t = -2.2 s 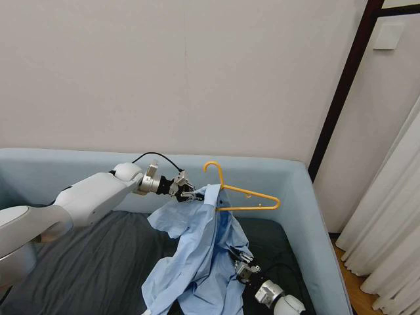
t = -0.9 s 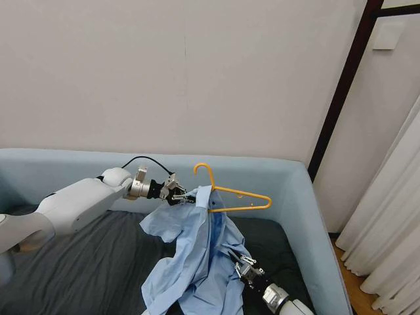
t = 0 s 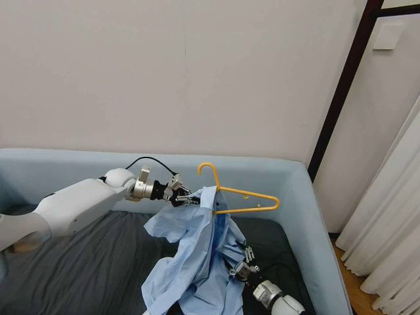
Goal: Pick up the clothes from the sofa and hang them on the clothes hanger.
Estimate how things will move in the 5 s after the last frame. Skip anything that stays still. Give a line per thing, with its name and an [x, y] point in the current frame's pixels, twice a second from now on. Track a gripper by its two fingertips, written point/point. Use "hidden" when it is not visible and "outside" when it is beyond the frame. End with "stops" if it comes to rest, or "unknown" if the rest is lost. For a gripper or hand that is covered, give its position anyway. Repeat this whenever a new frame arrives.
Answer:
light blue shirt: [196, 257] [197, 257] [195, 258] [193, 259] [200, 257] [206, 256] [210, 251] [208, 248] [207, 245] [214, 238] [230, 219]
orange clothes hanger: [220, 198] [220, 197] [215, 200] [209, 204] [207, 212] [204, 216] [200, 206] [196, 198] [194, 200] [208, 191] [222, 171]
robot's left gripper: [205, 201]/[205, 202] [205, 201]/[205, 201] [202, 202]/[202, 203] [194, 206]/[194, 207] [194, 210]/[194, 210] [190, 215]/[190, 216] [187, 205]/[187, 206] [185, 195]/[185, 195] [179, 201]/[179, 202] [199, 194]/[199, 195] [208, 167]/[208, 167]
robot's right gripper: [236, 243]/[225, 258] [233, 245]/[229, 250] [232, 246]/[232, 246] [239, 239]/[239, 239] [252, 222]/[252, 222] [264, 204]/[264, 204] [266, 193]/[266, 193] [272, 188]/[272, 188] [265, 184]/[265, 184] [256, 183]/[255, 183] [244, 196]/[244, 196]

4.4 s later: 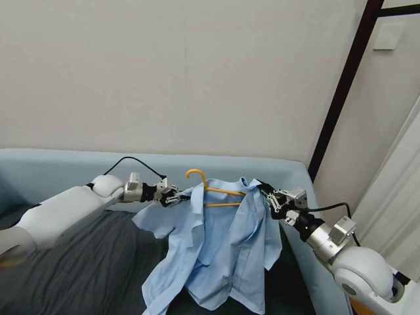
light blue shirt: [211, 242] [227, 223] [243, 204] [239, 201] [233, 203] [234, 212] [242, 224] [251, 232] [255, 237] [256, 237] [255, 231]
orange clothes hanger: [205, 196] [219, 175] [233, 155] [226, 148] [217, 148] [219, 159] [228, 178] [239, 189] [244, 195] [245, 194] [248, 183]
robot's left gripper: [192, 196]/[192, 197] [207, 171]/[207, 172] [218, 153]/[218, 154] [208, 146]/[208, 147] [197, 151]/[197, 152] [202, 164]/[202, 165] [213, 176]/[213, 177] [227, 189]/[227, 189] [229, 193]/[229, 194] [229, 193]/[229, 194] [223, 171]/[223, 187]
robot's right gripper: [258, 182]/[258, 182] [244, 198]/[244, 198] [254, 186]/[254, 186] [261, 197]/[251, 204] [273, 181]/[250, 198] [305, 153]/[287, 174] [304, 169]/[290, 193] [295, 187]/[282, 212] [286, 201]/[280, 214] [281, 208]/[280, 209] [281, 201]/[280, 202]

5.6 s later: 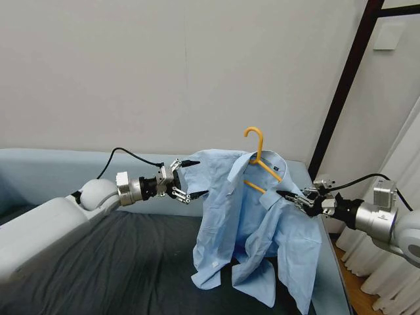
light blue shirt: [253, 222] [252, 221] [247, 209] [243, 206] [240, 202] [235, 198] [232, 191] [230, 186] [229, 182] [227, 183] [225, 189]
orange clothes hanger: [253, 167] [257, 167] [251, 150] [244, 144] [238, 137] [234, 131] [233, 122] [231, 118] [229, 116] [223, 119] [222, 126]
robot's left gripper: [199, 164]/[206, 191] [219, 165]/[239, 182] [226, 160]/[244, 173] [223, 162]/[229, 166] [212, 169]/[212, 169] [207, 178]/[207, 178] [191, 183]/[202, 191] [213, 198]/[233, 213] [233, 196]/[252, 210] [247, 198]/[260, 207] [247, 203]/[249, 205]
robot's right gripper: [281, 190]/[280, 191] [279, 188]/[278, 188] [272, 170]/[270, 170] [262, 159]/[261, 160] [260, 155]/[259, 155] [257, 153]/[255, 153] [252, 133]/[250, 133] [249, 135]/[248, 136] [249, 137]/[248, 138] [246, 142]/[244, 143] [244, 148]/[243, 148]

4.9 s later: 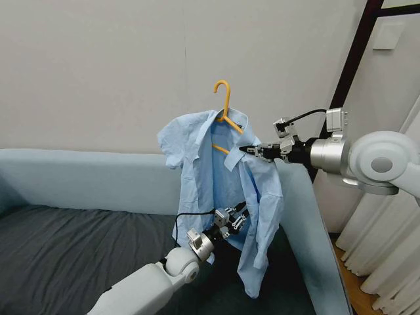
light blue shirt: [224, 189] [226, 191] [240, 192] [247, 192] [253, 192] [271, 198] [289, 199] [320, 165] [349, 160] [361, 160] [349, 151]
orange clothes hanger: [222, 125] [224, 128] [239, 127] [247, 126] [256, 125] [274, 130] [300, 130] [346, 97] [394, 84] [411, 82] [378, 72]
robot's left gripper: [247, 202]/[251, 205] [245, 202]/[245, 202] [209, 179]/[209, 179] [191, 189]/[191, 189] [179, 200]/[187, 204] [144, 221]/[167, 222] [133, 247]/[160, 246] [143, 250]/[169, 248] [143, 256]/[170, 255] [144, 256]/[171, 255] [139, 258]/[166, 256]
robot's right gripper: [244, 147]/[243, 148] [246, 149]/[245, 150] [259, 147]/[258, 148] [253, 143]/[251, 143] [261, 142]/[259, 142] [294, 151]/[292, 151] [314, 149]/[312, 149] [363, 116]/[361, 116] outside outside [390, 87]/[387, 88]

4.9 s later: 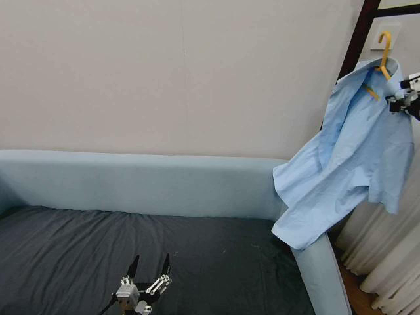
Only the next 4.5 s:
light blue shirt: [348, 156] [351, 132] [348, 125] [344, 126] [341, 129] [338, 128] [336, 128] stops
orange clothes hanger: [377, 79] [380, 47] [382, 39] [381, 40] [379, 44] [377, 39] [374, 42] [372, 45] stops
robot's left gripper: [139, 257]/[166, 255] [136, 262]/[164, 261] [128, 262]/[156, 260] [127, 262]/[155, 261] [124, 259]/[153, 259] [122, 259]/[151, 259] [120, 261]/[150, 260] [123, 262]/[153, 261] stops
robot's right gripper: [395, 96]/[393, 97] [391, 46]/[388, 46] [387, 51]/[384, 51] [383, 52]/[381, 51] [375, 65]/[375, 65] [370, 57]/[370, 57] [376, 54]/[363, 51] [359, 36]/[329, 33] [291, 116]/[268, 116] [317, 193]/[292, 199]

